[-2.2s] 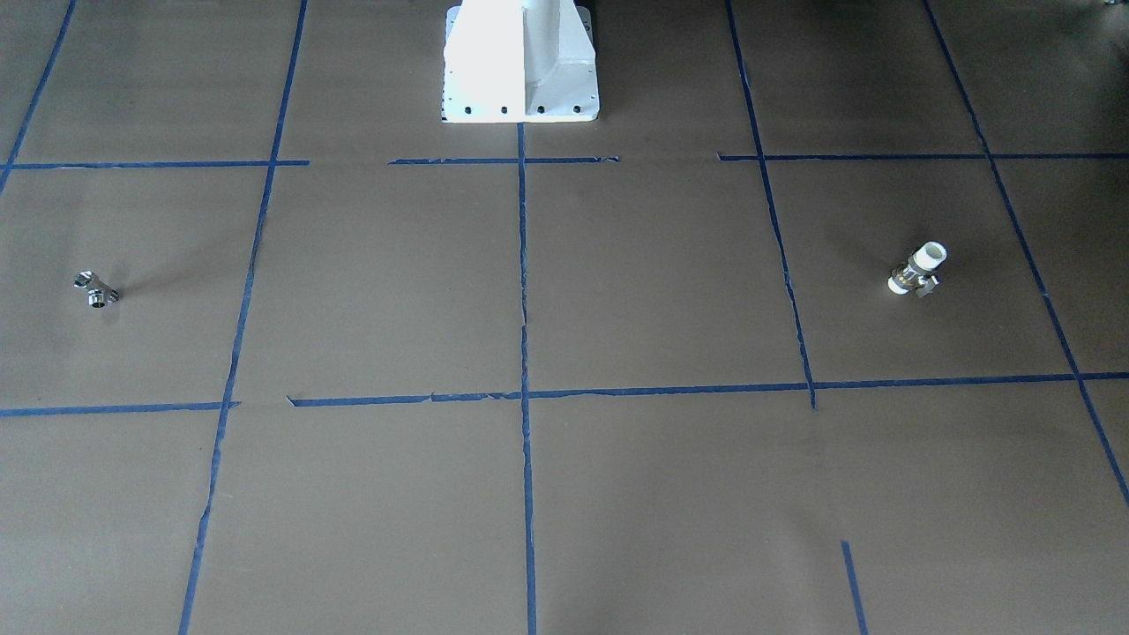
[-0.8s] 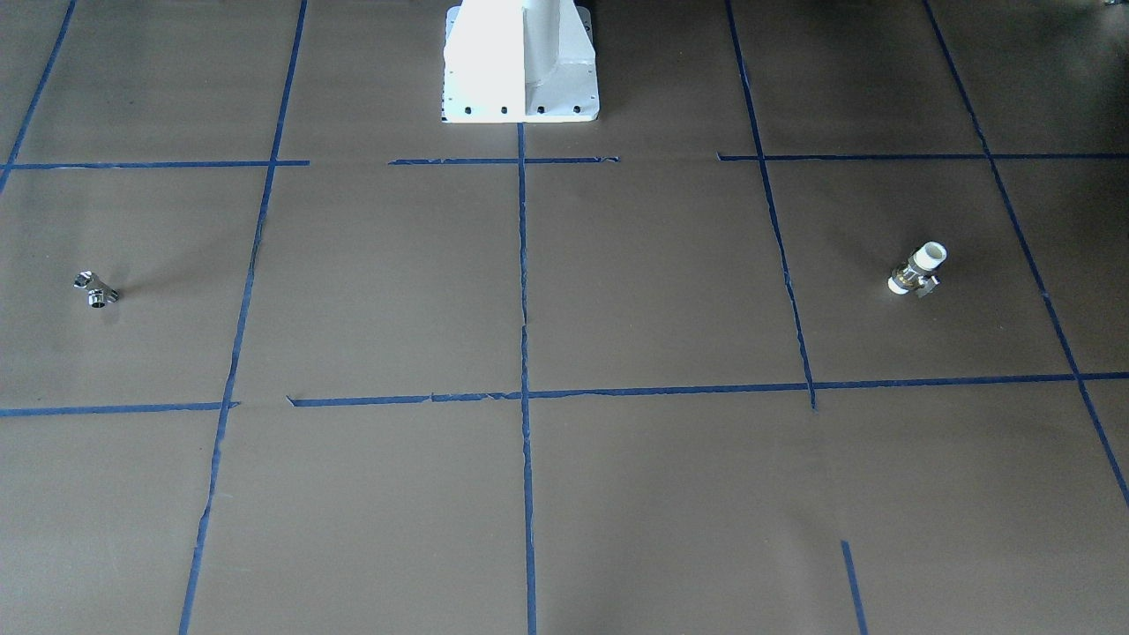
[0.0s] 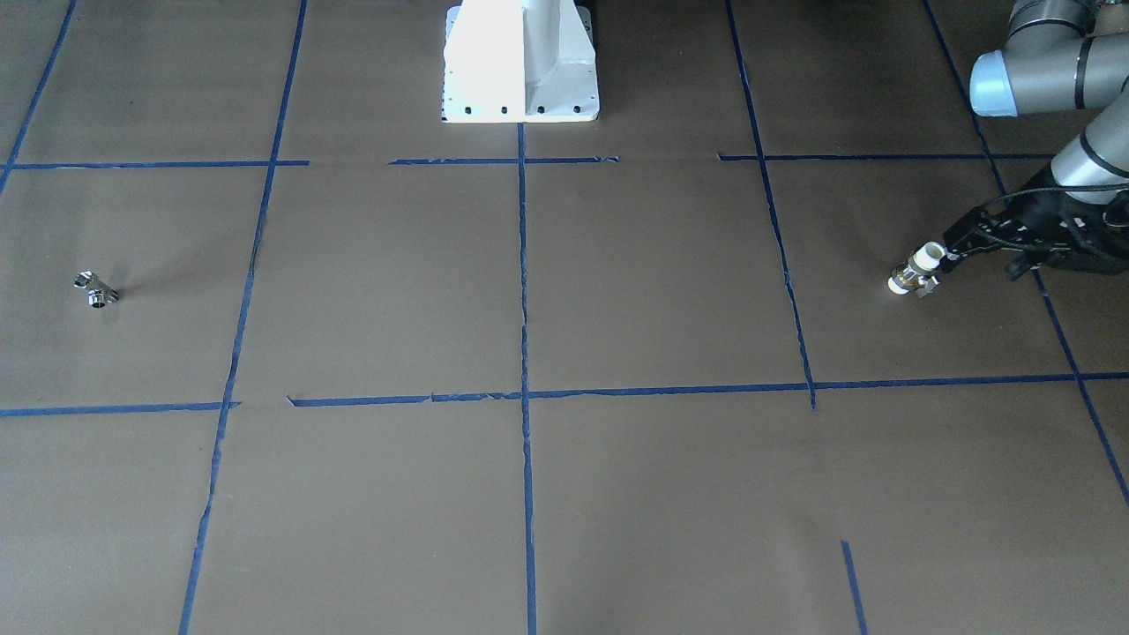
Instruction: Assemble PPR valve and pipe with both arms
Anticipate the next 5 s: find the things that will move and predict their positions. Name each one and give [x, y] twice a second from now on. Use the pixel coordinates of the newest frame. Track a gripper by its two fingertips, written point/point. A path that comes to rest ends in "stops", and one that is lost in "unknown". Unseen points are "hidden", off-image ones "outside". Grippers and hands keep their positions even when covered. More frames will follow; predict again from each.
white PPR valve: [917, 270] [917, 270] [917, 270] [917, 269] [916, 268] [916, 266] [839, 242] [686, 245] [569, 249] [546, 256] [529, 263]
robot's left gripper: [1007, 276]/[946, 269] [973, 274]/[913, 269] [959, 271]/[900, 265] [955, 269]/[896, 264] [943, 274]/[910, 272] [934, 266]/[905, 265] [860, 232]/[828, 233] [678, 228]/[646, 233] [572, 253]/[541, 258] [549, 264]/[519, 268] [544, 265]/[514, 269]

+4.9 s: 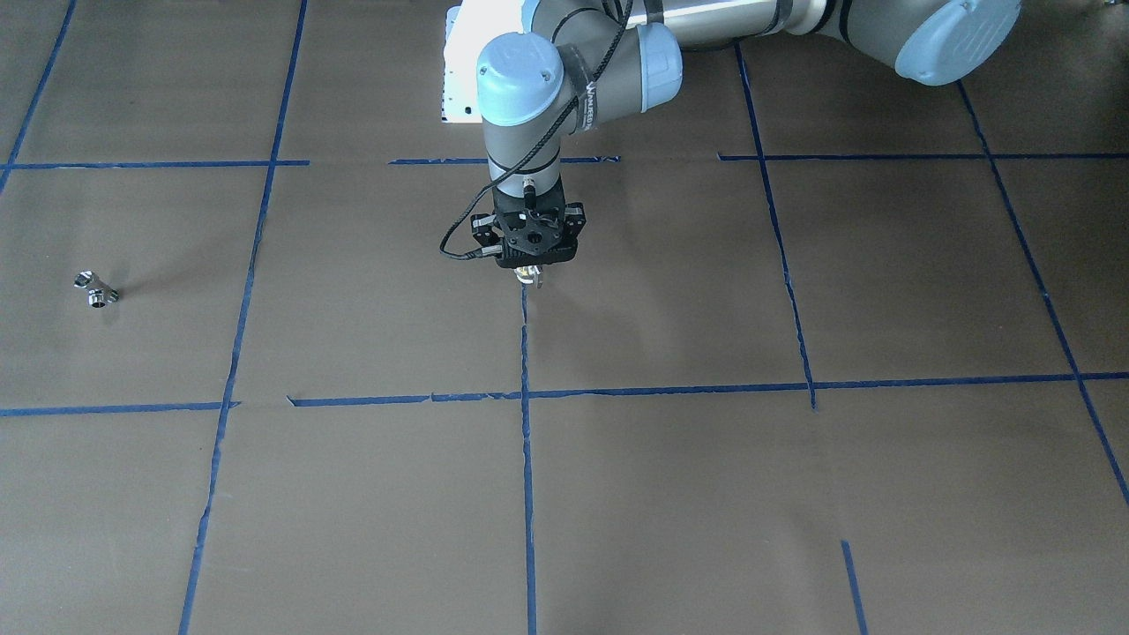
robot's left gripper: [546, 264]/[516, 268] [545, 274]/[515, 278] [547, 285]/[518, 289] [547, 287]/[513, 291] [558, 278]/[495, 285] [602, 267]/[533, 270] [818, 289]/[745, 276] [1103, 284]/[1026, 263] outside outside outside
robot's right gripper: outside outside outside outside outside outside outside outside outside outside [82, 261]/[12, 272]

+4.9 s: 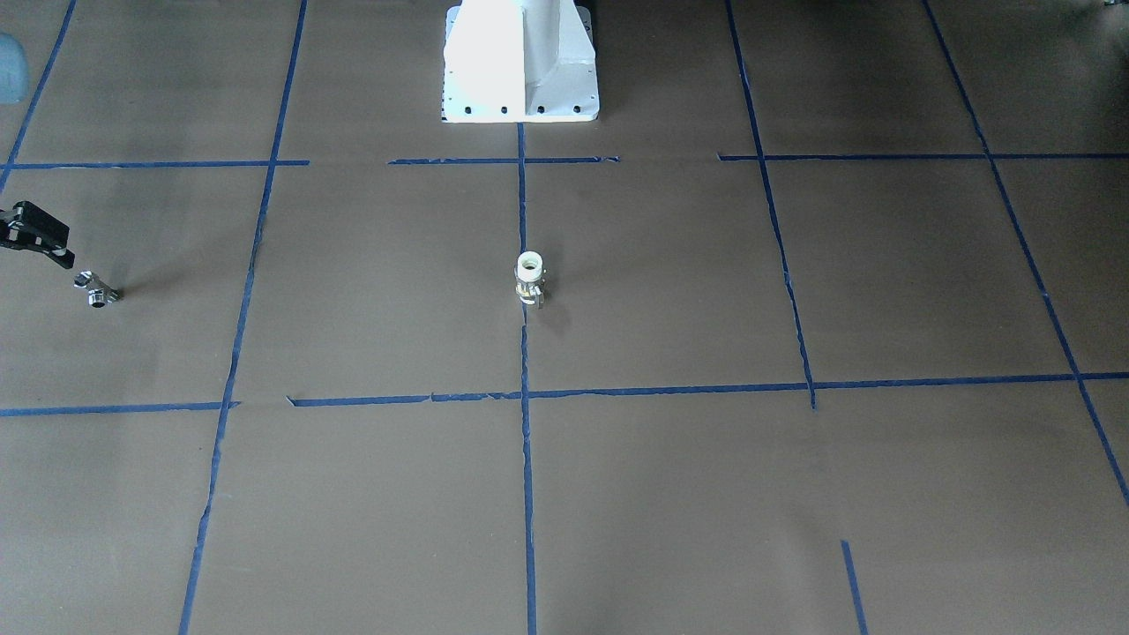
chrome metal fitting: [97, 289] [97, 289] [97, 289] [109, 285] [146, 272] [184, 258] [294, 250] [406, 243] [519, 235] [526, 242] [526, 249]
robot's right gripper: [67, 263]/outside [107, 260]/[38, 271] [121, 273]/[54, 283] [110, 283]/[81, 288] [111, 273]/[89, 276] [194, 248]/[169, 249] [358, 224]/[335, 224] [492, 224]/[471, 221] [537, 232]/[519, 223] [533, 244]/[516, 234] [533, 251]/[517, 241]

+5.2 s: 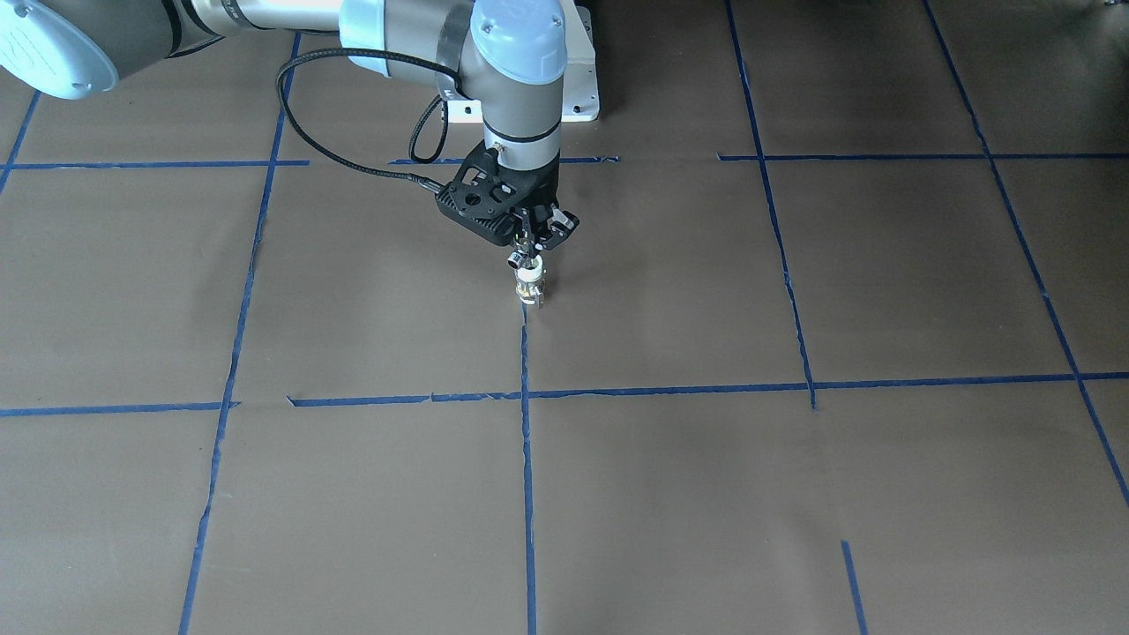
robot's right gripper: [535, 253]/[518, 244] [536, 252]/[520, 243] [536, 251]/[520, 242] [535, 256]/[518, 246] [557, 267]/[503, 241] [541, 290]/[477, 265] [419, 354]/[346, 332] [145, 409]/[55, 405] outside outside outside

